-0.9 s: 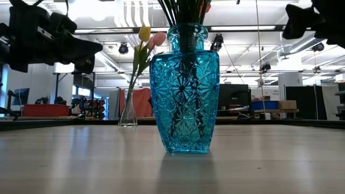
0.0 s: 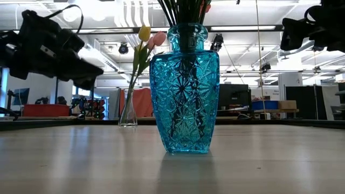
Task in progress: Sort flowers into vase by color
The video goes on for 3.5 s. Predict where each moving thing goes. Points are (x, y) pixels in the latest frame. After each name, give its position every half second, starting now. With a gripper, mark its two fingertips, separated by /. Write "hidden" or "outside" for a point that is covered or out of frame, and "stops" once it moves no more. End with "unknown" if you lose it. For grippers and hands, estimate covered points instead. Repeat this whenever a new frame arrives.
robot's left gripper: (102, 70)/(102, 70) (82, 51)/(82, 51) (73, 33)/(73, 33) (74, 33)/(74, 33) (74, 34)/(74, 34) (75, 36)/(75, 36) (75, 40)/(75, 40) (76, 43)/(76, 43)

